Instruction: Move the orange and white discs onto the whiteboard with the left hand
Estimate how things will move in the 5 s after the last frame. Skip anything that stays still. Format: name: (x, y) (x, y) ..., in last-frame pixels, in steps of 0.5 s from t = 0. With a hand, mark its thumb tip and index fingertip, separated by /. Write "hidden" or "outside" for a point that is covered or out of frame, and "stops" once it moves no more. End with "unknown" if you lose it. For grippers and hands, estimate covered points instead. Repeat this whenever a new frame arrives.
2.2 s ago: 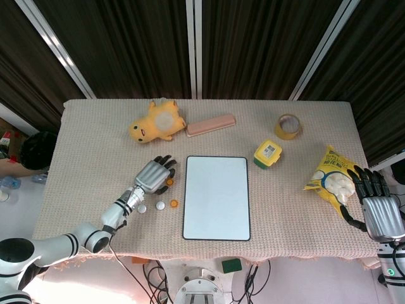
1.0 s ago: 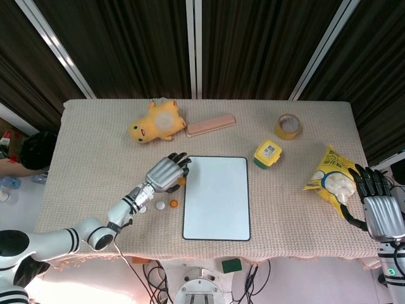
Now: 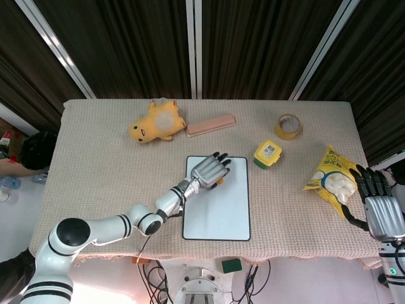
orange disc: hidden hidden (174, 203) (174, 203) (174, 203) (174, 203) (182, 201) (200, 191) (209, 181) (210, 180) (212, 179)
left robot hand: (216, 184)/(223, 175) (213, 188)/(222, 172) (181, 202)/(191, 183) (167, 213)/(175, 195) (169, 210)/(177, 197) (171, 208)/(177, 198) (179, 205)/(185, 196) (197, 195)/(204, 187) (206, 185)/(212, 177) (207, 184)/(213, 175) (209, 183)/(215, 175)

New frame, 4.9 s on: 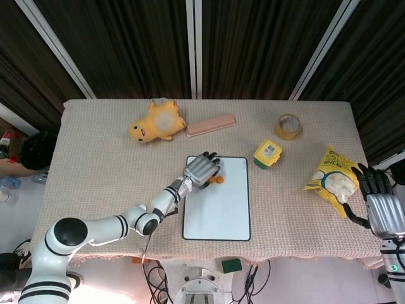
left robot hand: (209, 183)/(215, 175) (209, 183)/(214, 175) (208, 184)/(214, 174) (209, 185)/(217, 172) (194, 187)/(204, 171) (162, 200)/(171, 182) (147, 215)/(154, 198) (141, 217)/(146, 201) stops

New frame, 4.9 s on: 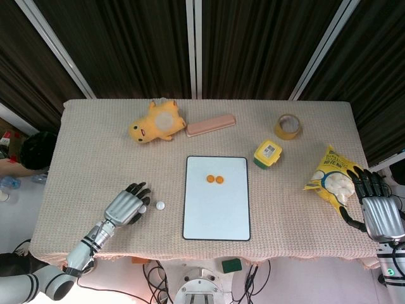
white disc: (142, 208) (142, 208) (145, 207) (169, 205) hidden hidden hidden hidden hidden (218, 193) (218, 193)
left robot hand: (140, 214)/(146, 204) (141, 214)/(146, 204) (144, 213)/(150, 203) (167, 210)/(174, 201) (206, 205)/(213, 198) (216, 197)/(224, 189) (217, 196)/(225, 187) (216, 197)/(227, 187) (200, 202)/(214, 188) (170, 208)/(181, 193) (153, 212)/(161, 199)
right robot hand: (341, 206)/(347, 170) (341, 207)/(347, 170) (340, 207)/(345, 171) (342, 206)/(348, 170) (350, 204)/(358, 167) (354, 202)/(365, 166) (356, 201)/(367, 164) (356, 201)/(367, 165) (354, 202)/(363, 165) (349, 203)/(357, 166) (348, 204)/(356, 167)

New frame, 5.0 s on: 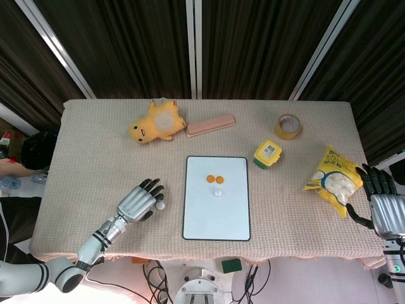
white disc: (161, 205) (161, 205) (161, 205) (160, 206) (160, 206) (162, 205) (176, 200) (202, 195) (207, 190) (209, 191) (210, 192)
left robot hand: (153, 212)/(161, 199) (156, 212)/(163, 200) (157, 210)/(163, 200) (157, 210)/(163, 201) (157, 210)/(163, 202) (159, 209)/(165, 201) (174, 205)/(180, 196) (199, 199)/(207, 190) (203, 194)/(212, 185) (206, 196)/(213, 187) (208, 196)/(215, 187)

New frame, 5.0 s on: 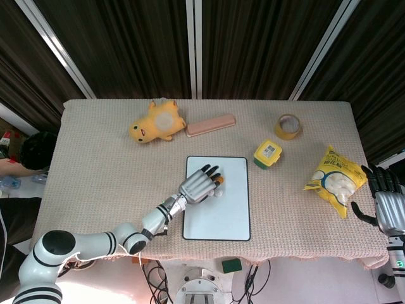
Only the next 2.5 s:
left robot hand: (208, 196)/(215, 187) (208, 196)/(215, 187) (208, 197)/(216, 187) (207, 197)/(219, 185) (195, 187)/(208, 173) (130, 196)/(129, 169)
right robot hand: (352, 202)/(361, 166) (352, 202)/(361, 166) (352, 202)/(361, 166) (352, 202)/(361, 165) (350, 202)/(359, 166) (346, 204)/(352, 168)

